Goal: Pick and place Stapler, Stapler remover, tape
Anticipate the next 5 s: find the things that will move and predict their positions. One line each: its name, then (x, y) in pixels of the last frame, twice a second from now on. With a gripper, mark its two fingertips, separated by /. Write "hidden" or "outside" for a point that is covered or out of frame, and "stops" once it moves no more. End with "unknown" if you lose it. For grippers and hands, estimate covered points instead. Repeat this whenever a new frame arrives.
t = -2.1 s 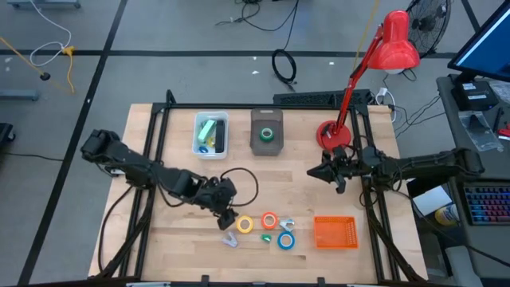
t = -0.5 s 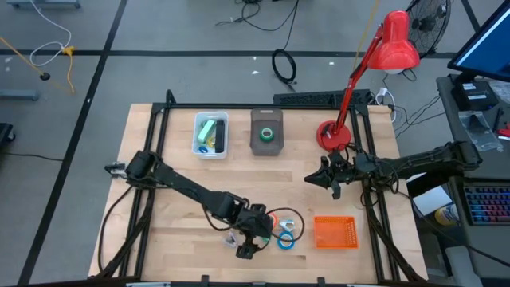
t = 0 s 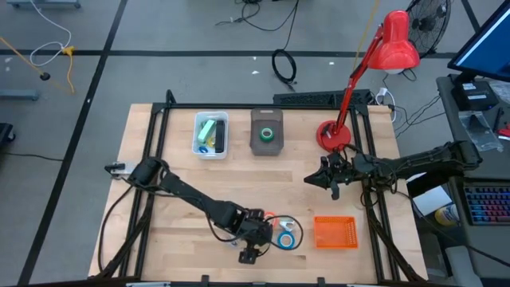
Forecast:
robot's left gripper: (264, 235)/(261, 253) (266, 235)/(263, 253) (268, 232)/(267, 249) (270, 238)/(270, 255) (269, 235)/(275, 251) (268, 236)/(275, 251) (268, 237)/(275, 252) (267, 234)/(273, 250) (264, 226)/(270, 243) (263, 226)/(268, 243) (264, 231)/(266, 238)

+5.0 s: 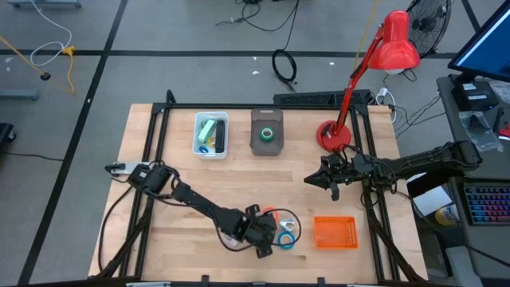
robot's left gripper: (264, 231)/(266, 238) (264, 242)/(265, 245) (243, 204)/(244, 206) (202, 122)/(204, 124) (203, 130)/(205, 131) (211, 137)/(213, 138) (216, 138)/(218, 139) (213, 139)/(215, 141) (210, 136)/(217, 142) (213, 131)/(220, 138) (205, 137)/(211, 145)

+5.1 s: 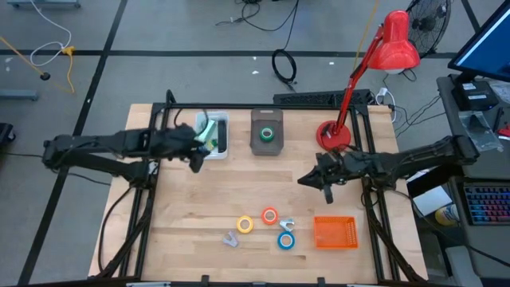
red tape roll: (269, 215) (269, 215) (269, 215) (269, 215) (269, 215) (269, 215) (270, 215) (270, 214) (264, 194) (253, 145) (262, 130)
robot's left gripper: (205, 144)/(211, 151) (202, 157)/(206, 165) (196, 159)/(200, 167) (195, 161)/(199, 169) stops
robot's right gripper: (298, 182)/(298, 182) (286, 201)/(286, 201) (283, 211)/(283, 211) (281, 213)/(281, 212) (272, 214)/(272, 210) (269, 212)/(270, 205) (270, 214)/(271, 207) (271, 213)/(272, 208) (266, 197)/(266, 196) (256, 131)/(257, 130) (265, 126)/(266, 125)

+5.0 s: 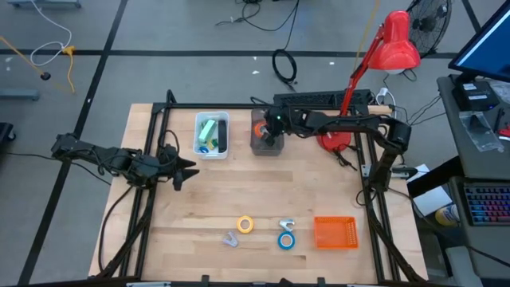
red tape roll: (261, 129) (264, 138) (266, 139) (264, 143) stops
robot's left gripper: (196, 164)/(199, 171) (197, 163)/(200, 170) (197, 163)/(200, 170) (197, 163)/(200, 170) (197, 163)/(200, 171) (206, 181)/(204, 190) (223, 197)/(221, 209) (244, 207)/(245, 218) (245, 213)/(249, 222) (241, 213)/(245, 222) (239, 212)/(245, 221)
robot's right gripper: (264, 125)/(266, 124) (266, 132)/(267, 131) (267, 133)/(269, 130) (264, 133)/(266, 127) (252, 184)/(251, 177) (256, 206)/(256, 200) (278, 203)/(278, 199) (307, 197)/(306, 193) (322, 199)/(320, 195) (327, 197)/(325, 193) (327, 197)/(325, 193)

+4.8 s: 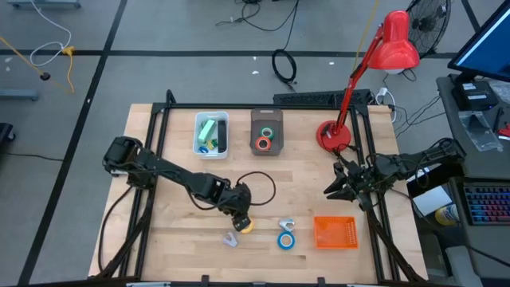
yellow tape roll: (245, 224) (244, 224) (251, 214) (264, 186) (268, 151) (271, 123) (271, 126) (271, 125) (273, 121) stops
robot's left gripper: (241, 209)/(246, 218) (237, 215)/(243, 223) (243, 218)/(244, 220) (260, 157)/(261, 158) (260, 110)/(261, 111) (265, 119)/(266, 120) (266, 122)/(268, 124) (266, 120)/(269, 125) (267, 127)/(272, 136) (278, 186)/(279, 199) (283, 224)/(281, 237)

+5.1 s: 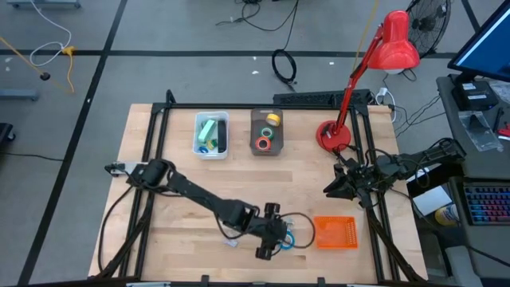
blue tape roll: (286, 240) (286, 240) (286, 240) (286, 240) (281, 194) (275, 148) (270, 113) (268, 118) (266, 124) stops
robot's left gripper: (284, 228)/(282, 242) (286, 237)/(282, 250) (287, 240)/(282, 252) (283, 243)/(279, 252) (282, 245)/(281, 247) (283, 171)/(283, 173) (268, 113)/(269, 115) (268, 123)/(269, 125) (266, 127)/(267, 129) (264, 125)/(266, 130) (264, 109)/(269, 118)

